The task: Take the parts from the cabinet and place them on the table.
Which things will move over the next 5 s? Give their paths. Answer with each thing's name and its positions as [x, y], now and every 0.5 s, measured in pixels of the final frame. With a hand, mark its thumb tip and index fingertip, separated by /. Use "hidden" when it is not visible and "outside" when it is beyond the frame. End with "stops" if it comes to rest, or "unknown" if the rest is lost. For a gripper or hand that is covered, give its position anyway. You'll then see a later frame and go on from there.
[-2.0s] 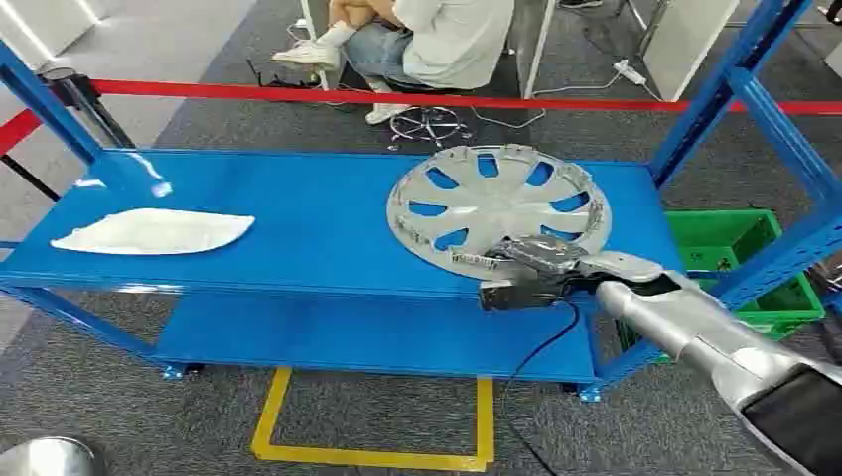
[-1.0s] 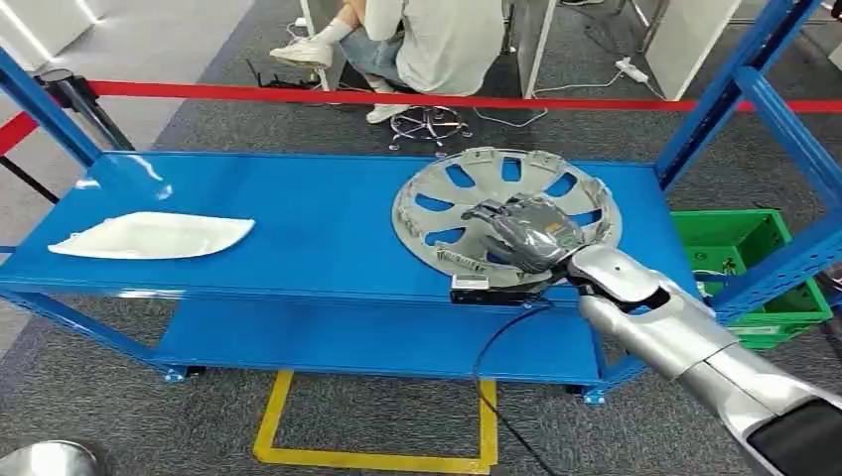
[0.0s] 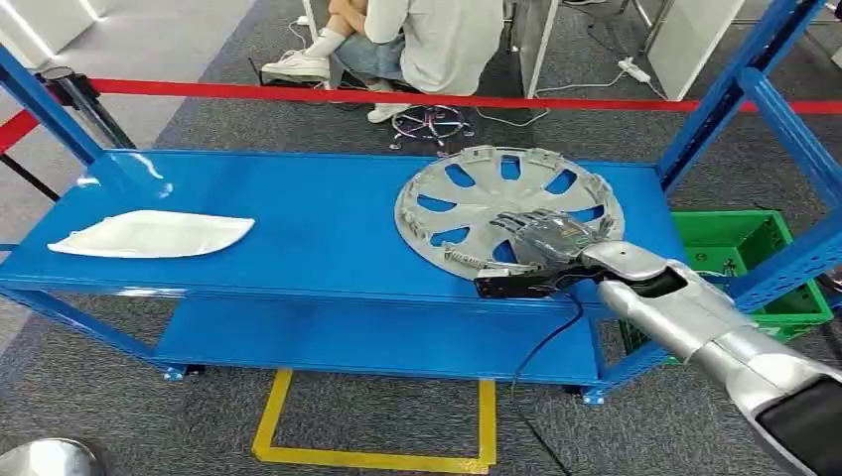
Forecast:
grey hubcap: [509, 214] [510, 208] [517, 205] [515, 202] [508, 193] [483, 160] [525, 79] [563, 35] [570, 38] [576, 41] [585, 42]
right robot hand: [508, 259]/[491, 221] [510, 257]/[499, 220] [510, 261]/[507, 236] [509, 257]/[505, 233] [507, 247]/[501, 224] [503, 213]/[496, 191] [540, 154]/[532, 125] [567, 131]/[560, 97] [570, 143]/[565, 108] [573, 154]/[569, 119] [576, 158]/[575, 122]

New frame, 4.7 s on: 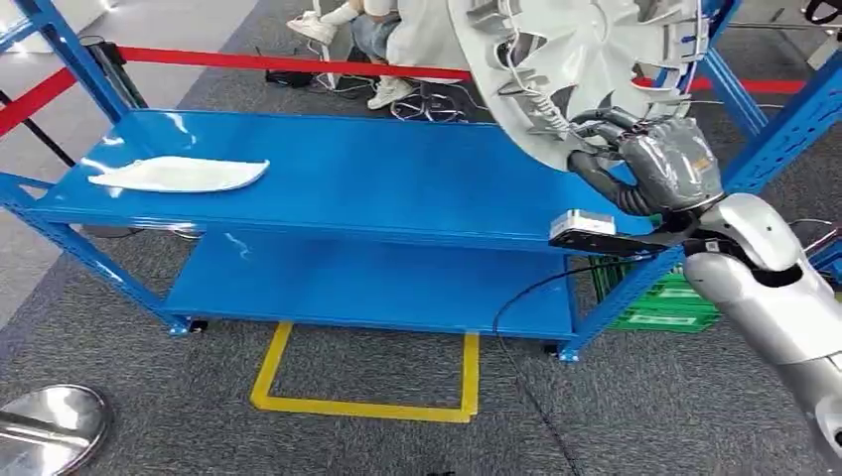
grey hubcap: [579, 42] [588, 41] [598, 40] [610, 39] [634, 40] [651, 44] [633, 55] [600, 70] [596, 75] [595, 68] [616, 68]
right robot hand: [574, 159]/[571, 124] [577, 157]/[577, 120] [580, 155]/[583, 117] [585, 154]/[591, 115] [600, 156]/[609, 117] [617, 162]/[625, 124] [605, 173]/[610, 136] [584, 185]/[587, 148] [586, 187]/[590, 150] [591, 181]/[597, 143] [611, 184]/[617, 145]

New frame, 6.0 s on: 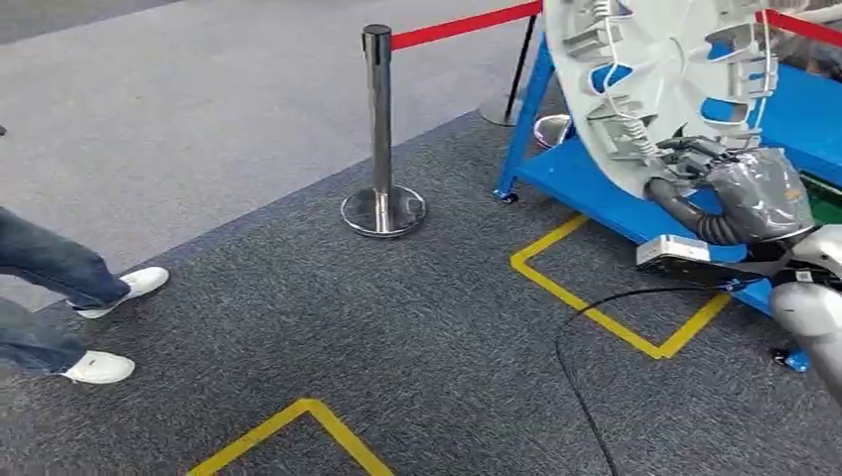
grey hubcap: [658, 68] [631, 74] [601, 79] [573, 82] [570, 97] [578, 106] [597, 98] [625, 79] [649, 51] [662, 22] [655, 9]
right robot hand: [651, 188]/[658, 147] [629, 193]/[635, 154] [607, 197]/[611, 158] [586, 196]/[589, 159] [579, 206]/[580, 171] [584, 214]/[584, 180] [601, 207]/[602, 171] [626, 192]/[628, 156] [653, 164]/[652, 129] [678, 131]/[671, 97] [686, 105]/[673, 73]
human hand on the left: outside outside [197, 56]/[180, 66] [283, 35]/[267, 43] [384, 35]/[368, 42] [451, 38]/[435, 45] outside outside [781, 83]/[764, 89] outside outside

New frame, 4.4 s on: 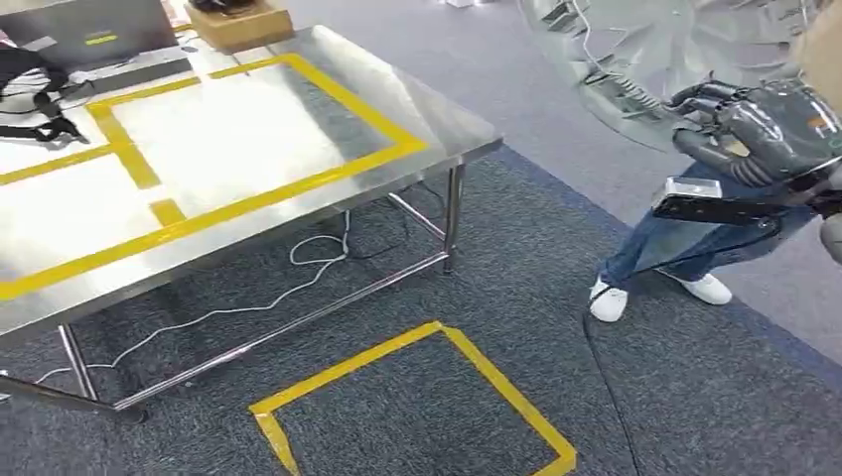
grey hubcap: [664, 26] [651, 4] [666, 26] [671, 46] [682, 49] [688, 53] [690, 57] [695, 67] [699, 81] [703, 95] [649, 103]
right robot hand: [676, 138]/[671, 104] [685, 101]/[672, 71] [688, 120]/[677, 86] [697, 147]/[685, 117] [709, 153]/[698, 120] [711, 155]/[699, 124] [716, 158]/[703, 127] [721, 165]/[709, 135] [726, 175]/[716, 145] [731, 185]/[722, 156] [671, 186]/[662, 160]

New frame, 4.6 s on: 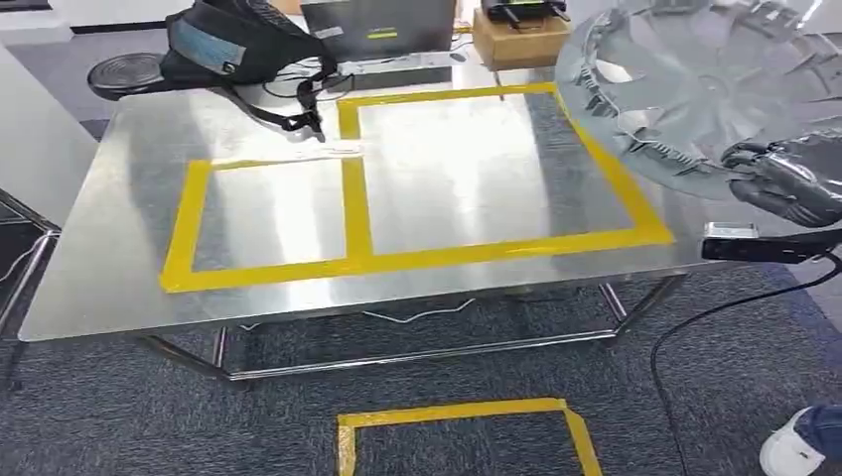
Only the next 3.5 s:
grey hubcap: [704, 97] [636, 104] [567, 110] [525, 142] [489, 179] [514, 171] [499, 153] [484, 135]
right robot hand: [732, 187]/[724, 158] [656, 186]/[647, 161] [581, 186]/[571, 164] [546, 182]/[544, 139] [521, 179]/[529, 107] [549, 133]/[554, 57] [563, 132]/[578, 55] [578, 131]/[601, 54]

